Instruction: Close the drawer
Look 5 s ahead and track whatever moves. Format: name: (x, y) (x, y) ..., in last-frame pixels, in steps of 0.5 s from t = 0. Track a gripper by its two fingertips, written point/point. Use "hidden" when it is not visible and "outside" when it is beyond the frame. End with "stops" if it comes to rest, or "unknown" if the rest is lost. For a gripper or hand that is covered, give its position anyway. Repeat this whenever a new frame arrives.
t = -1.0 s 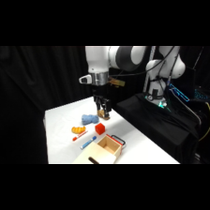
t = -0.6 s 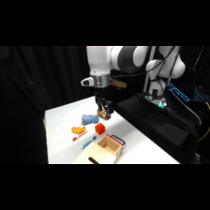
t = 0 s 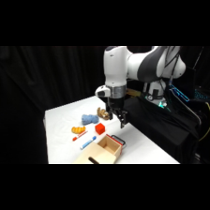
wooden drawer with red front and black handle: (108, 147) (108, 147) (108, 147) (108, 147) (108, 147) (108, 147) (108, 148) (104, 151) (100, 154) (98, 157) (97, 158)
gripper: (111, 119)/(122, 127) (117, 124)/(129, 133) (116, 129)/(128, 138) (117, 134)/(129, 144) (115, 138)/(126, 148) (116, 143)/(127, 153) (115, 145)/(126, 155) (111, 145)/(122, 156) (107, 147)/(118, 159) (105, 150)/(116, 163) (104, 152)/(116, 164)

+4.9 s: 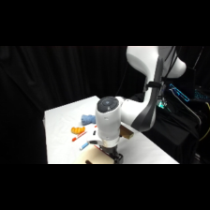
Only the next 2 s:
gripper: (104, 151)/(116, 164) (104, 151)/(116, 163) (104, 149)/(118, 161) (105, 143)/(121, 155) (107, 129)/(123, 140)

